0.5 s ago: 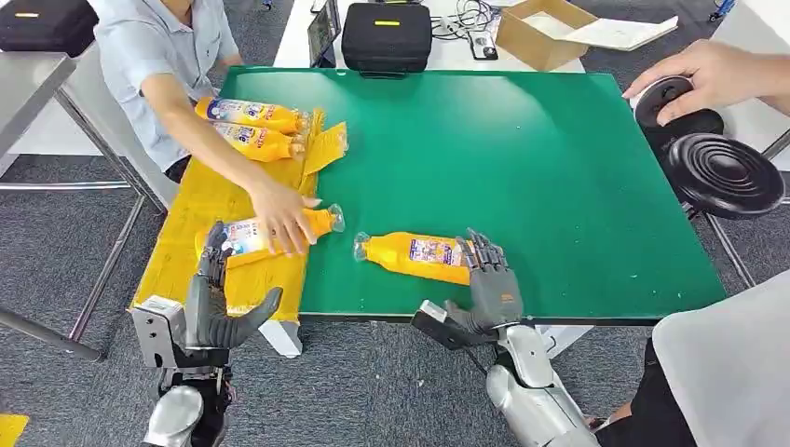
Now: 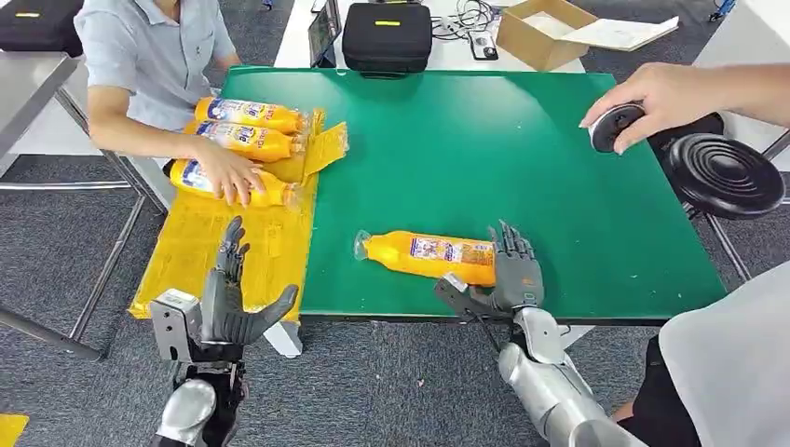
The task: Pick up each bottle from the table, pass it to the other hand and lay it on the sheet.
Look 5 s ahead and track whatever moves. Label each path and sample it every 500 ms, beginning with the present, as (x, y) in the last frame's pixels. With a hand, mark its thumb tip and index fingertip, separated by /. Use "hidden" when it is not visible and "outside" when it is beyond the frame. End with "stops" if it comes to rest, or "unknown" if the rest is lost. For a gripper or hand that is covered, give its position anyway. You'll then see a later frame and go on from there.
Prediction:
orange detergent bottle: (427, 256) (425, 254) (423, 253) (438, 225) (453, 198) (464, 174) (459, 165) (372, 217) (285, 268) stops
orange detergent bottle: (233, 184) (235, 174) (236, 164) stops
white and black handheld controller: (623, 125) (610, 151) (596, 177) (649, 125) (702, 73) (744, 32) hidden hidden hidden hidden hidden
left robot hand: (294, 288)/(238, 217) (309, 277)/(259, 208) (325, 265)/(279, 199) (311, 264)/(264, 205) (297, 263)/(250, 212) (288, 266)/(242, 219) (298, 285)/(260, 227) (309, 296)/(277, 228) (320, 307)/(294, 230) (318, 307)/(297, 231) (322, 311)/(300, 238)
right robot hand: (462, 286)/(491, 227) (457, 280)/(482, 229) (452, 274)/(473, 231) (458, 261)/(485, 219) (465, 248)/(497, 206) (468, 236)/(504, 195) (456, 231)/(496, 190) (382, 283)/(412, 230) (309, 336)/(328, 270) (311, 341)/(328, 274) (311, 343)/(323, 273)
human hand on the left: (263, 169)/(265, 195) (256, 189)/(256, 207) (249, 209)/(247, 219) (247, 207)/(244, 218) (244, 205)/(241, 217) (234, 202)/(230, 214) (194, 193)/(189, 204) stops
human hand on the right: (617, 149)/(581, 125) (604, 176)/(574, 156) (591, 202)/(567, 186) (649, 150)/(619, 123) (707, 98)/(671, 60) (755, 81)/(719, 36) (768, 204)/(746, 167) outside outside (783, 274)/(770, 243) (783, 271)/(770, 240)

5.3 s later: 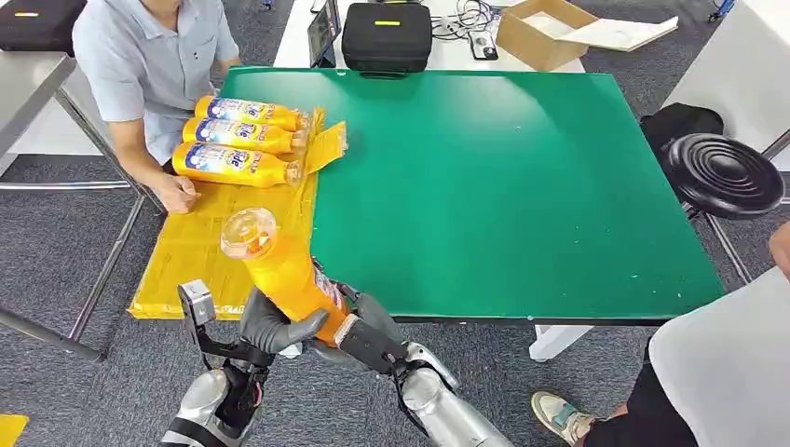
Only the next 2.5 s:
orange detergent bottle: (286, 275) (287, 259) (280, 245) (259, 214) (251, 206) (256, 219)
white and black handheld controller: hidden hidden (783, 253) (719, 268) (651, 277) (609, 275)
left robot hand: (326, 314)/(301, 242) (323, 297)/(285, 231) (315, 281)/(266, 220) (293, 246)/(238, 201) (290, 233)/(238, 193) (303, 244)/(259, 196)
right robot hand: (309, 342)/(316, 263) (308, 345)/(326, 263) (314, 343)/(324, 266) (326, 335)/(325, 269) (323, 340)/(315, 278) (310, 356)/(296, 291)
human hand on the right: (784, 272)/(773, 242) (764, 276)/(744, 239) (763, 279)/(739, 241) (703, 260)/(664, 251) (634, 251)/(590, 262) (590, 259)/(554, 271)

